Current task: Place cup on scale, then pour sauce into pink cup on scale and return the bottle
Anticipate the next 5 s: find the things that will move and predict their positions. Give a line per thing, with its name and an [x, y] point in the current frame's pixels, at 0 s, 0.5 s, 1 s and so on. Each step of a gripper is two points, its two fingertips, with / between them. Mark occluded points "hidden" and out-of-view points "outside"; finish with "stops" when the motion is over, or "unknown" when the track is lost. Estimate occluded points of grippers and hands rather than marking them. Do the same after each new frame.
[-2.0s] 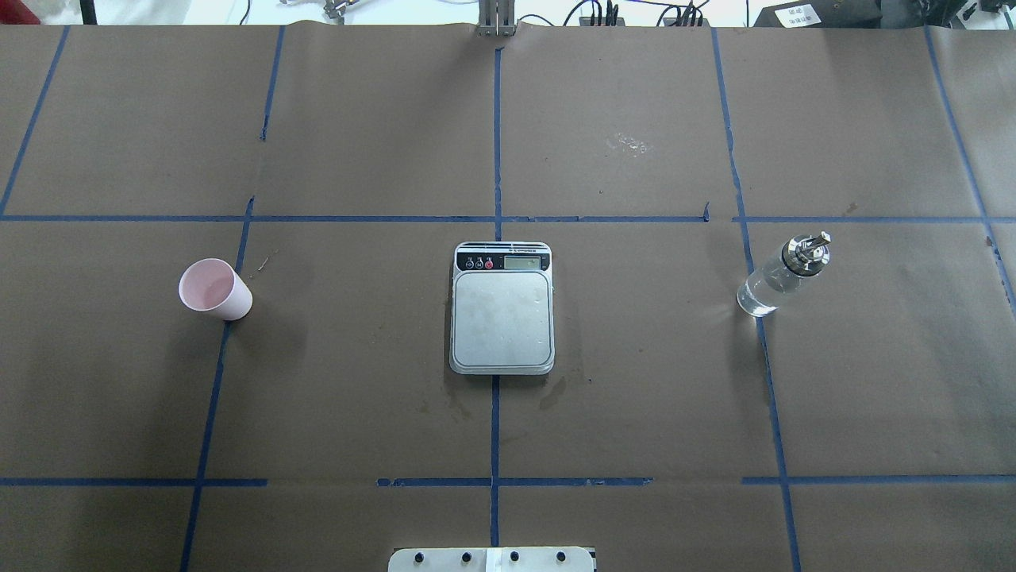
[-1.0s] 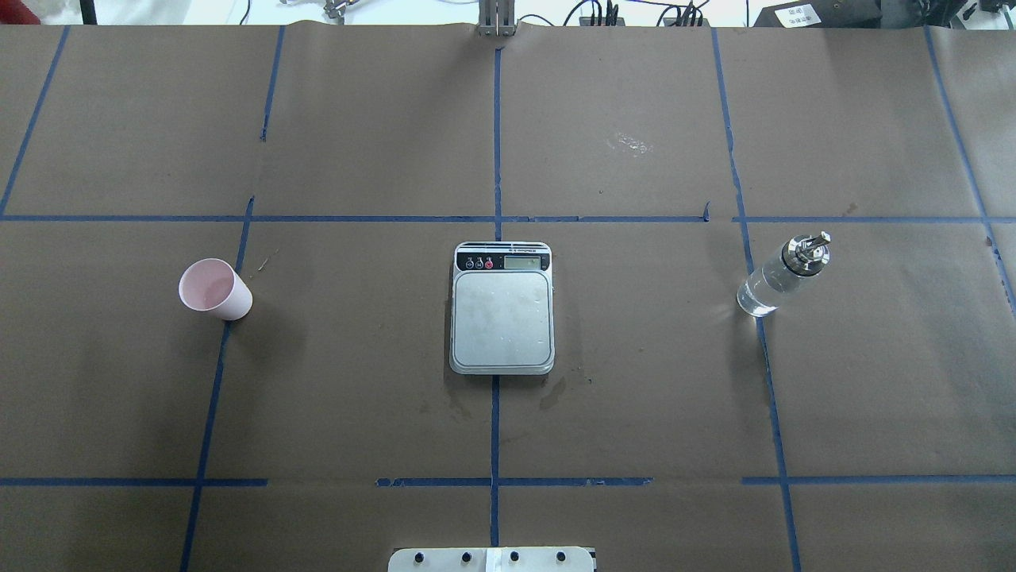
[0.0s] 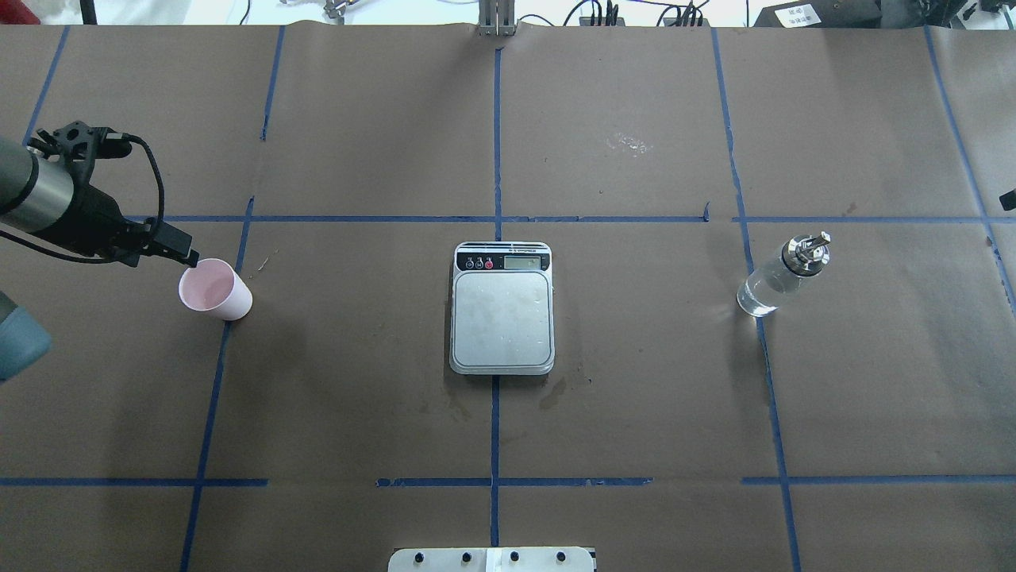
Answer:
pink cup: [216, 289] [216, 289] [218, 291] [245, 291] [359, 270] [458, 256] [508, 263] [505, 273] [499, 286] [503, 304] [503, 311]
robot's left gripper: [138, 258]/[192, 259] [156, 281]/[206, 284] [179, 298]/[211, 301] [211, 277]/[213, 277] [308, 231]/[310, 231] [441, 273]/[443, 273] [489, 276]/[491, 275] [483, 283]/[485, 282] [471, 297]/[473, 296] [477, 313]/[479, 312] [476, 322]/[487, 318]
robot's right gripper: [1005, 205]/outside [993, 214]/outside [989, 216]/outside [984, 213]/outside [976, 211]/outside [962, 210]/[1008, 202] [959, 216]/[1005, 208] stops

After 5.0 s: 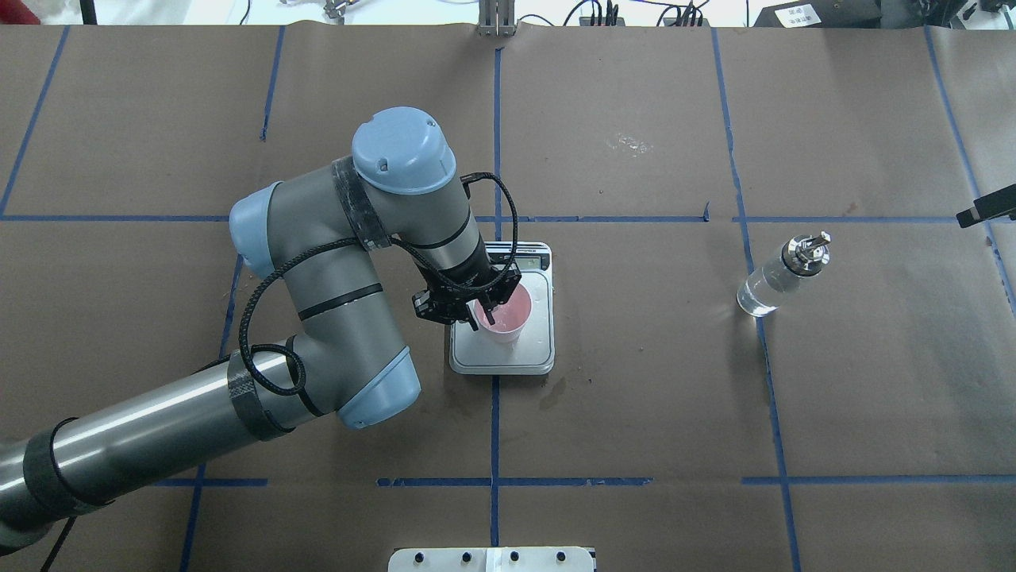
robot's left gripper: [476, 322]/[488, 318] [482, 300]/[506, 291] [438, 247]/[484, 230] [417, 232]/[465, 214] [420, 217]/[469, 198] [369, 154]/[419, 139] [288, 121]/[340, 116] [211, 116]/[280, 121] [193, 127]/[261, 133] [187, 125]/[256, 131] [185, 124]/[255, 130]
robot's right gripper: [962, 221]/[1008, 214] [952, 216]/[996, 209] [902, 225]/[938, 223] [896, 253]/[931, 255] [823, 328]/[867, 327] [780, 346]/[831, 341] [771, 319]/[827, 313] [772, 306]/[831, 300] [773, 300]/[833, 294] [765, 296]/[825, 291] [757, 292]/[817, 287]

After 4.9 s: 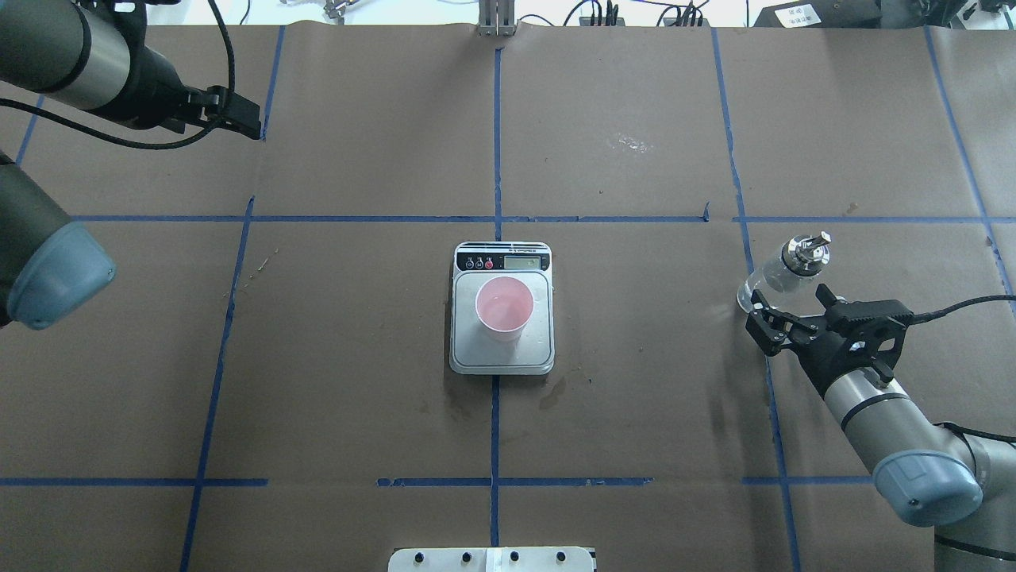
clear glass bottle with metal spout: [781, 276] [781, 276] [781, 276] [781, 276] [781, 276] [781, 276] [781, 269] [751, 231] [710, 220] [679, 215] [652, 226]
robot's right gripper: [757, 292]/[816, 287] [751, 291]/[811, 286] [746, 291]/[805, 285] [750, 286]/[811, 279] [751, 277]/[811, 272] [747, 275]/[805, 270] [752, 264]/[795, 261] [716, 225]/[759, 220] [677, 215]/[721, 206] [647, 212]/[691, 200] [627, 228]/[668, 206]

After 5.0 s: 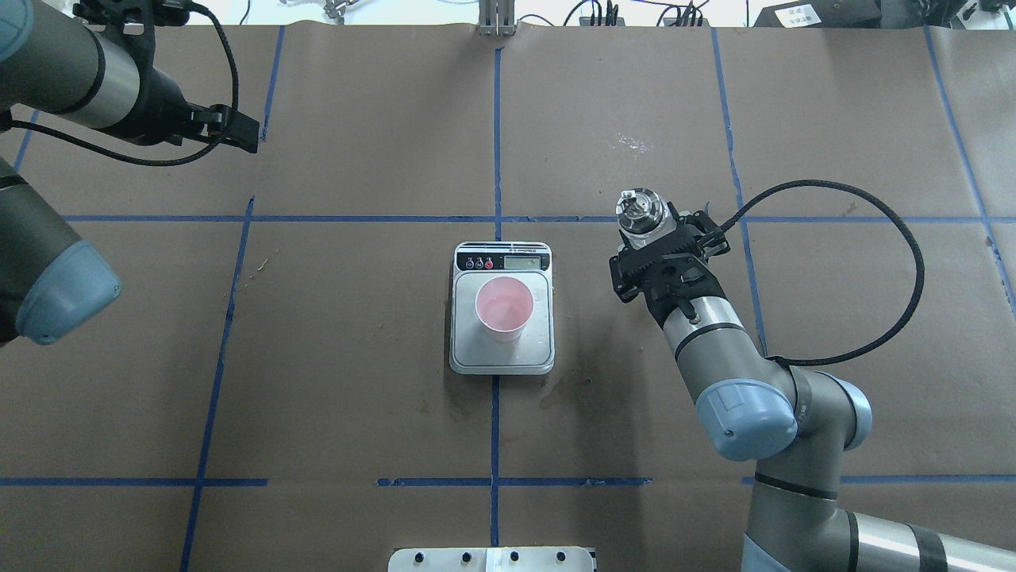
clear glass bottle with metal spout: [649, 227] [628, 239] [613, 249] [617, 249] [618, 247] [619, 245] [616, 237] [618, 232] [616, 234] [610, 252] [597, 268]
robot's right gripper: [626, 230]/[667, 207] [621, 247]/[654, 219] [606, 251]/[627, 219] [612, 253]/[622, 220] [616, 250]/[620, 218] [621, 243]/[620, 213] [621, 235]/[612, 206] [624, 231]/[611, 202] [619, 231]/[611, 202] [606, 248]/[619, 220] [579, 264]/[613, 240]

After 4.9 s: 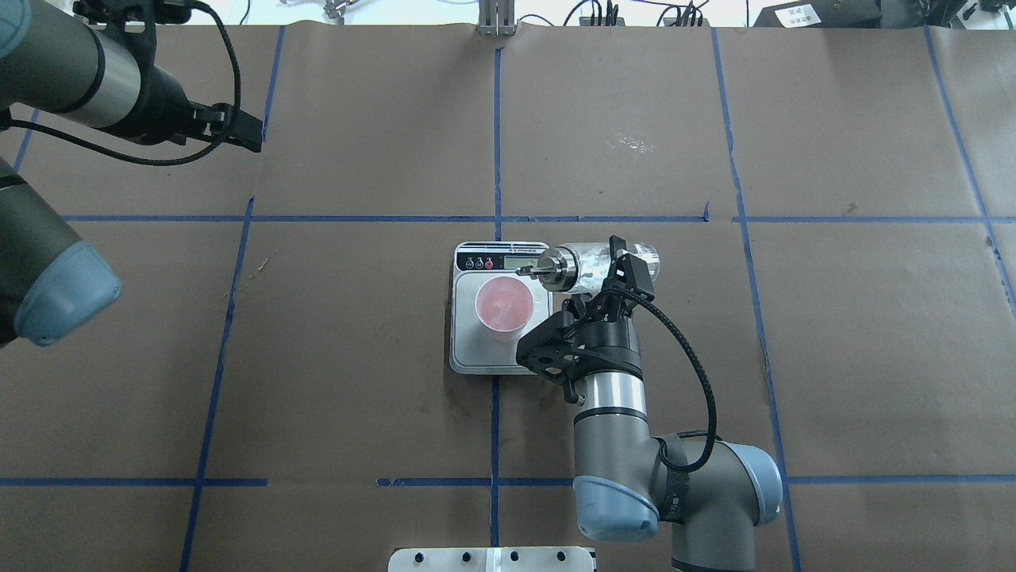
clear glass bottle with metal spout: [599, 267] [591, 271] [598, 267] [665, 263] [711, 261] [755, 264] [790, 273] [782, 287] [774, 302] [771, 306] [768, 310]
robot's left gripper: [187, 136]/[256, 143] [189, 135]/[259, 143] [191, 134]/[260, 141] [190, 134]/[260, 140] [167, 117]/[240, 124] [144, 94]/[219, 100] stops
robot's right gripper: [585, 263]/[615, 239] [574, 265]/[615, 246] [606, 250]/[652, 243] [658, 247]/[702, 253] [683, 252]/[726, 260] [723, 255]/[766, 263] [762, 258]/[809, 263] [752, 273]/[797, 278] [744, 288]/[789, 293] [741, 293]/[786, 298] [738, 298]/[783, 302]

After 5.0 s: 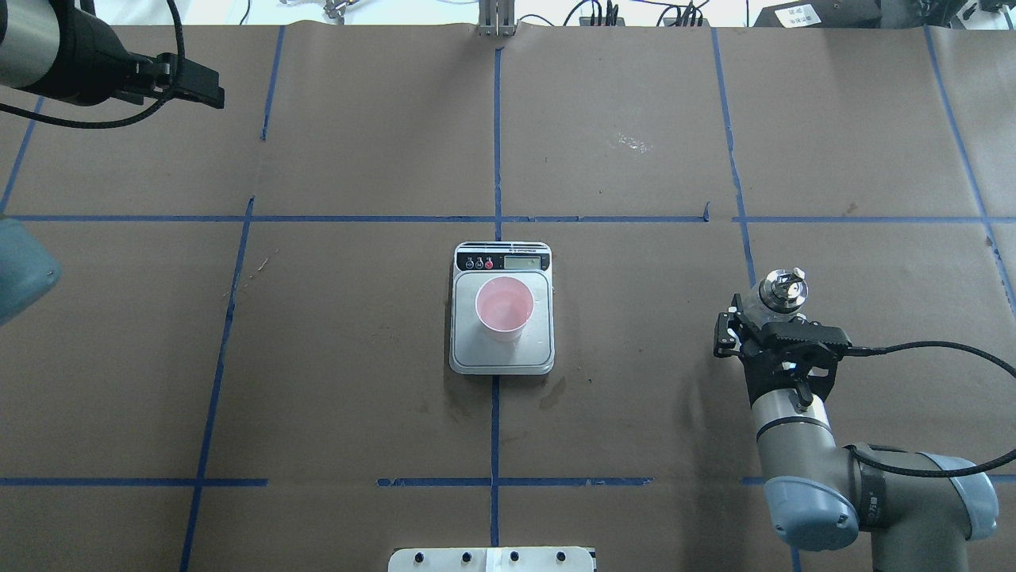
robot's left gripper: [144, 94]/[219, 98] [144, 94]/[219, 98] [143, 93]/[218, 98] [143, 95]/[218, 99] [146, 100]/[219, 104] [147, 106]/[218, 111] [134, 121]/[203, 131] [62, 125]/[127, 140] outside/[33, 173] outside outside
robot's right gripper: [738, 298]/[783, 302] [726, 308]/[790, 313] [726, 331]/[791, 334] [751, 364]/[817, 365] [790, 381]/[858, 382] [821, 375]/[891, 373] [865, 345]/[936, 343] [945, 291]/[1012, 286] [984, 255]/outside outside outside

